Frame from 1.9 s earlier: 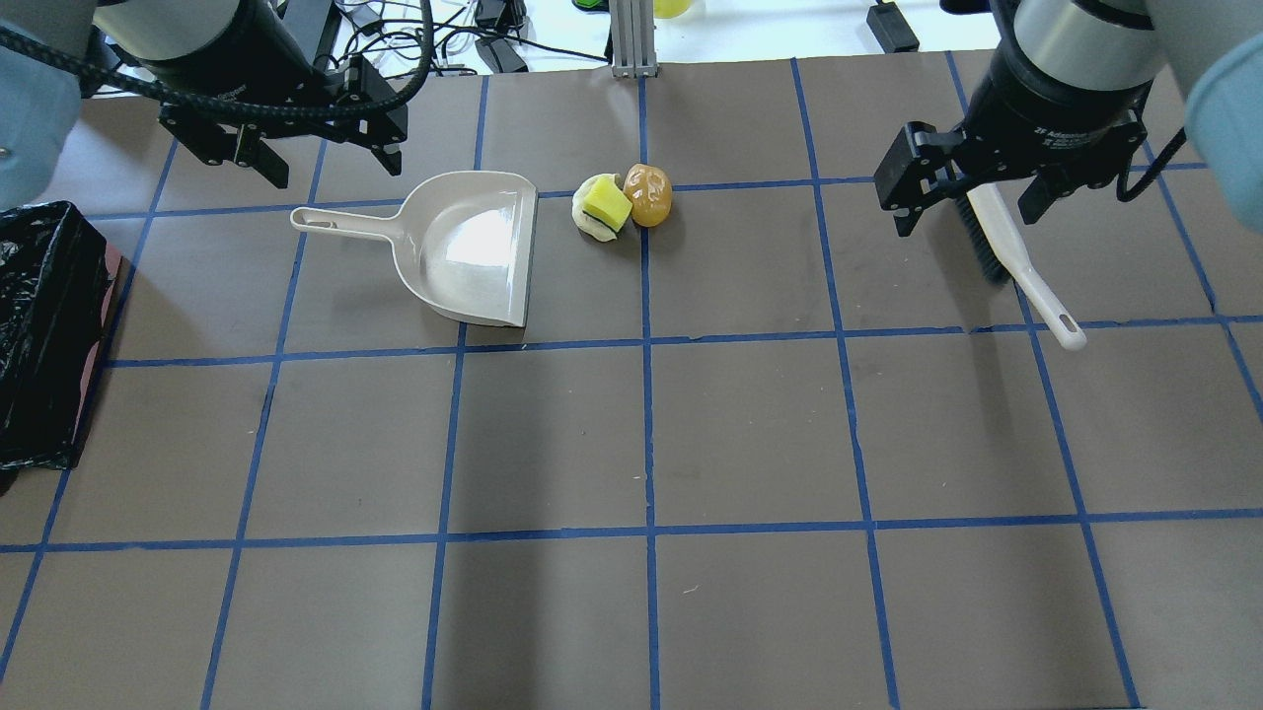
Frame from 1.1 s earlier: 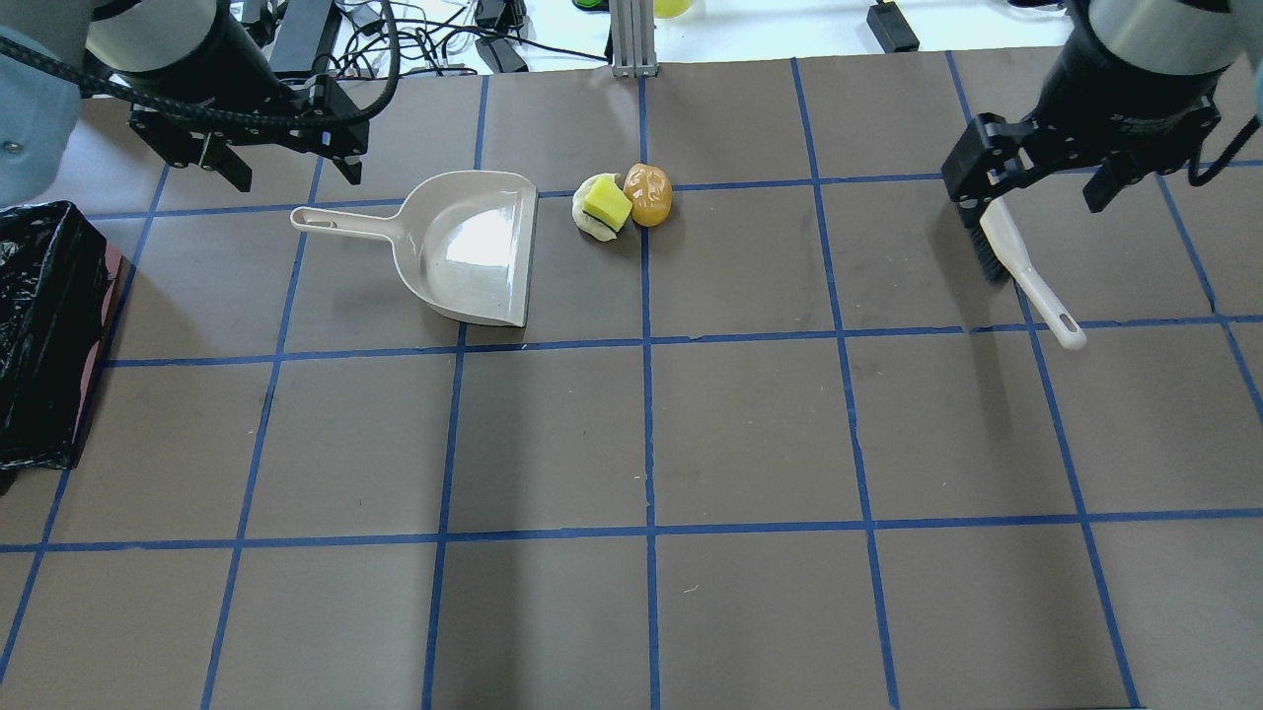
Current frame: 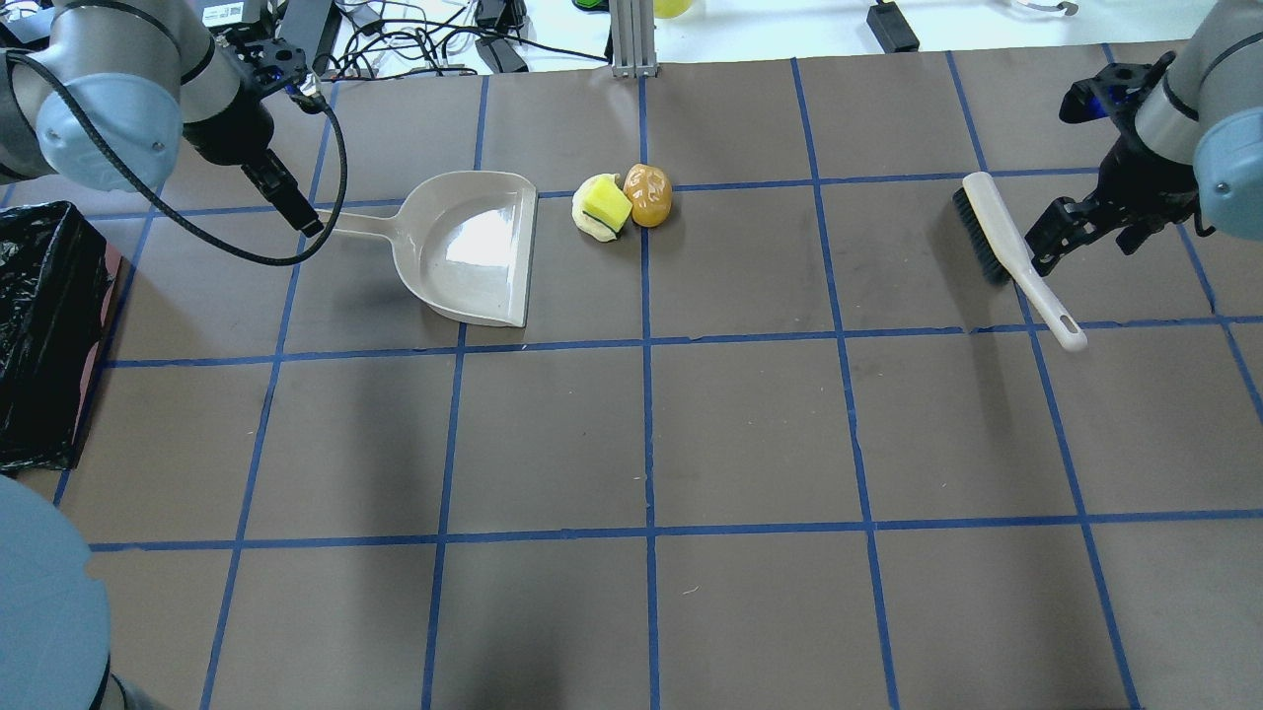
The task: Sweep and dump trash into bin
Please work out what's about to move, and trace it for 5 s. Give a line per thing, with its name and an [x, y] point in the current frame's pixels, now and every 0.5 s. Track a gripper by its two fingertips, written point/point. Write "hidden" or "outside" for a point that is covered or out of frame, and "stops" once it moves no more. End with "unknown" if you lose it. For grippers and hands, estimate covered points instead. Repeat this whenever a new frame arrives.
white hand brush with black bristles: [1012, 250] [1012, 250] [1013, 250] [1015, 250] [1018, 247] [996, 214] [904, 198] [799, 219] [729, 217] [683, 218] [625, 228]
yellow sponge block: [606, 205] [606, 205] [606, 205] [606, 205] [606, 205] [606, 205] [606, 205] [606, 205] [606, 205] [598, 205] [560, 222]
orange-brown potato-like lump: [647, 195] [647, 195] [647, 195] [647, 195] [647, 195] [647, 195] [647, 195] [647, 195] [647, 195] [637, 194] [594, 199]
pale curved bread piece: [588, 211] [588, 211] [588, 211] [588, 211] [588, 211] [588, 211] [588, 211] [588, 211] [588, 211] [587, 210] [554, 210]
robot's left gripper: [278, 185]/[316, 232] [313, 177]/[323, 233] [333, 188]/[334, 244] [335, 202]/[335, 253] [343, 212]/[342, 253] [347, 227]/[347, 247] [351, 229]/[351, 249] [355, 230]/[354, 250] stops
robot's right gripper: [1043, 266]/[1122, 246] [1028, 279]/[1099, 259] [1024, 302]/[1090, 286] [1024, 311]/[1078, 298] [1044, 307]/[1062, 303] [1022, 265]/[1042, 262] [906, 255]/[926, 254] [801, 273]/[820, 273] [722, 272]/[741, 272] [684, 274]/[703, 275] [619, 282]/[638, 284]

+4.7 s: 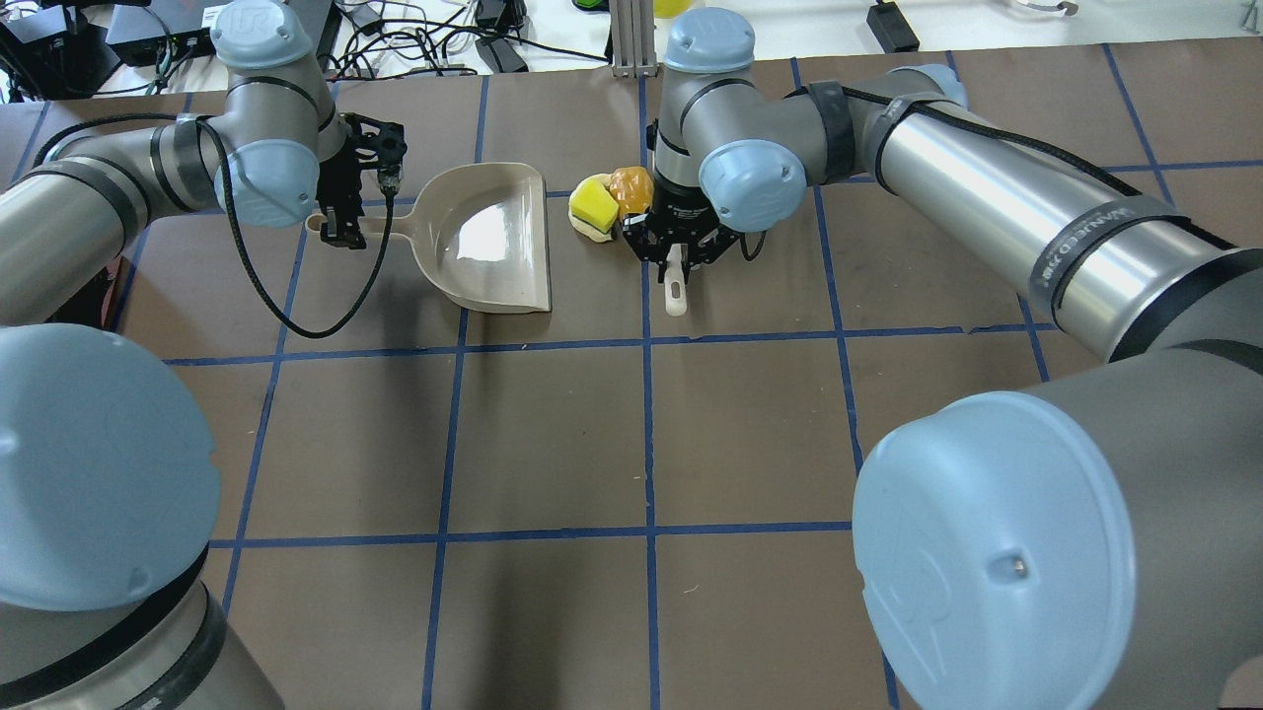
beige dustpan: [462, 237] [462, 237] [462, 237] [462, 237] [466, 230] [454, 209] [392, 177] [250, 157] [93, 175] [16, 189] hidden
white hand brush with black bristles: [669, 219] [600, 232] [530, 246] [491, 251] [527, 226] [652, 188] [851, 154] [975, 183] [1009, 218] [1004, 233] [1009, 237]
yellow sponge block: [594, 205] [541, 231] [489, 258] hidden hidden [460, 246] [395, 215] [255, 197] [98, 217] [14, 235] hidden
orange-brown potato-like lump: [631, 193] [573, 202] [514, 211] [481, 216] [495, 211] [495, 195] [426, 164] [269, 148] [111, 165] [28, 177] hidden
pale curved bread piece: [586, 209] [535, 210] [484, 211] [454, 213] [461, 208] [450, 191] [381, 167] [240, 158] [89, 165] [16, 158] hidden
robot's left gripper: [361, 230]/[360, 250] [361, 228]/[360, 248] [361, 228]/[360, 248] [360, 226]/[360, 247] [365, 225]/[364, 245] [368, 219]/[369, 239] [294, 217]/[297, 236] [153, 205]/[158, 222] outside outside outside
robot's right gripper: [664, 277]/[683, 278] [592, 287]/[611, 290] [515, 303]/[534, 308] [473, 309]/[492, 315] [501, 284]/[521, 290] [639, 243]/[660, 244] [851, 213]/[873, 213] [997, 246]/[1018, 246] [1017, 281]/[1038, 281] [1011, 293]/[1031, 293] [1020, 297]/[1040, 297]

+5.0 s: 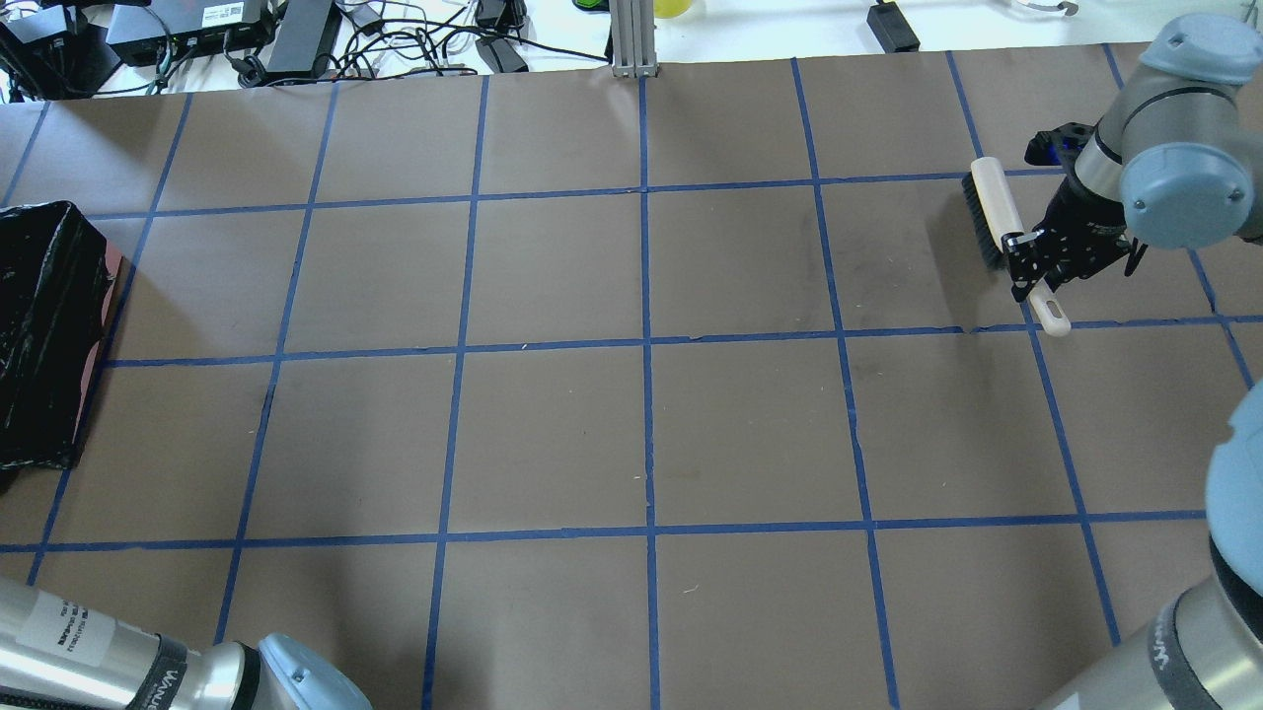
beige dustpan: hidden hidden hidden hidden hidden hidden hidden hidden [144, 185] [278, 189] [380, 197]
robot's left gripper: outside outside outside outside outside outside outside outside outside [176, 160]/[167, 180] [289, 196]/[285, 215]
robot's right gripper: [1019, 296]/[1039, 296] [1026, 302]/[1046, 302] [1022, 300]/[1052, 300] [1024, 271]/[1100, 270] [1064, 240]/[1154, 238] [1039, 213]/[1142, 200] [1003, 225]/[1105, 206] [997, 237]/[1097, 218] [948, 247]/[1047, 220] [920, 257]/[1017, 225] [902, 263]/[997, 229]

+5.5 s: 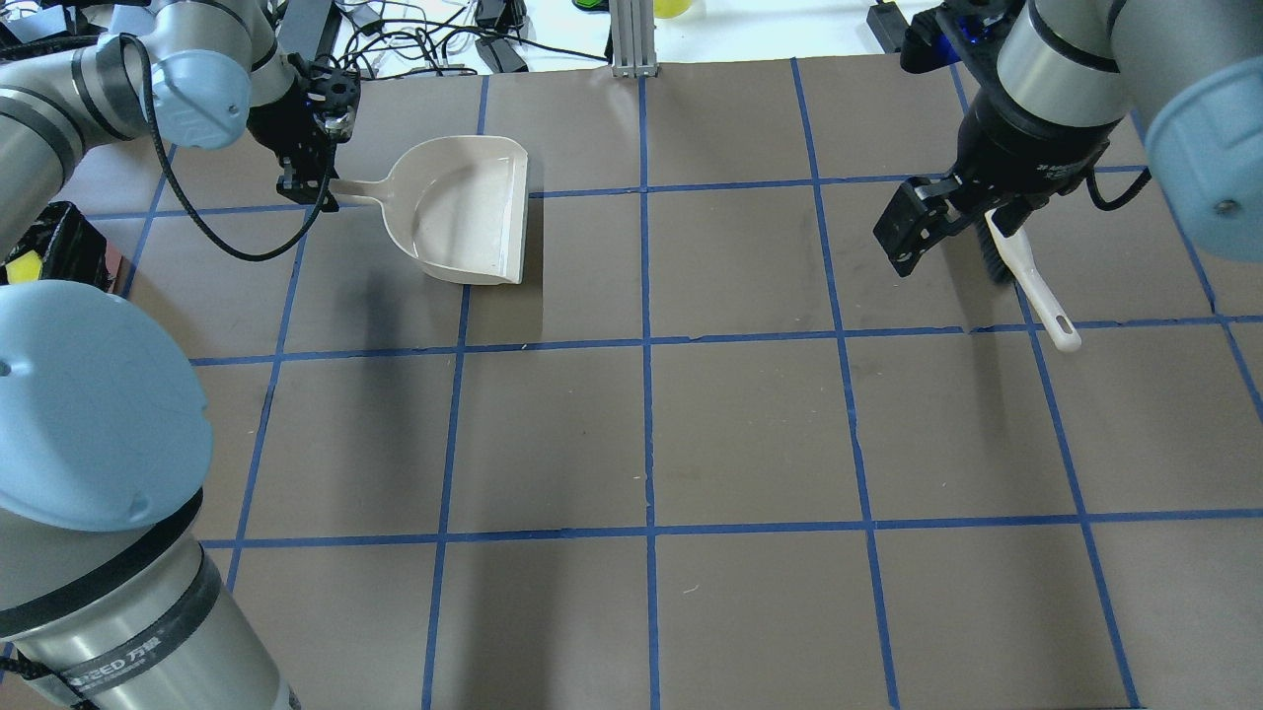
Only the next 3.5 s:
beige dustpan: [438, 207] [441, 214] [446, 229] stops
robot's left gripper: [337, 193]/[333, 212] [342, 192]/[337, 211] [350, 210]/[345, 230] [346, 180]/[339, 221] [365, 142]/[376, 188] [318, 139]/[370, 177] [271, 207]/[357, 221] [270, 238]/[365, 253]

